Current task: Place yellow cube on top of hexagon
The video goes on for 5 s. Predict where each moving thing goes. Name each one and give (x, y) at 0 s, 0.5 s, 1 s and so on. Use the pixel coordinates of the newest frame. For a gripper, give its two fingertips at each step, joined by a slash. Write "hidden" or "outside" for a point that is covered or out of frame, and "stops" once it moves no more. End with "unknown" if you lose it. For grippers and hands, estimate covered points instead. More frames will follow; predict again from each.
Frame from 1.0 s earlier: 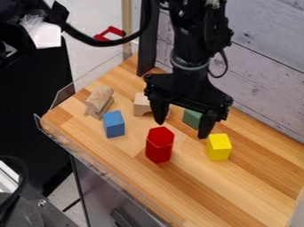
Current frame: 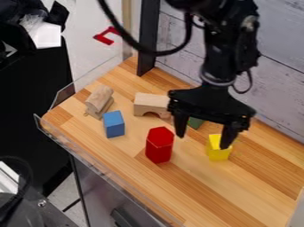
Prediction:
yellow cube: (219, 147) (219, 147) (219, 147) (219, 147) (219, 147) (219, 147) (219, 147) (199, 139) (174, 127) (152, 115) (150, 117)
black robot gripper: (180, 137)/(223, 149) (195, 140)/(237, 150) (206, 139)/(247, 147) (205, 143)/(244, 148) (204, 146)/(242, 149) (206, 152)/(242, 149) (207, 156)/(235, 152) (186, 148)/(213, 146) (160, 134)/(187, 136) (138, 120)/(162, 128) (136, 121)/(159, 130)

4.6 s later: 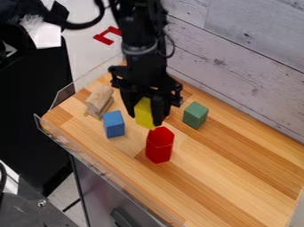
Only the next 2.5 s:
yellow cube: (147, 113) (151, 118) (154, 123) (156, 126) (157, 127) (158, 129)
black robot gripper: (133, 117)/(157, 126) (136, 122)/(160, 131) (140, 126)/(163, 136) (142, 129)/(165, 138) (142, 131)/(167, 141) (142, 133)/(170, 144)

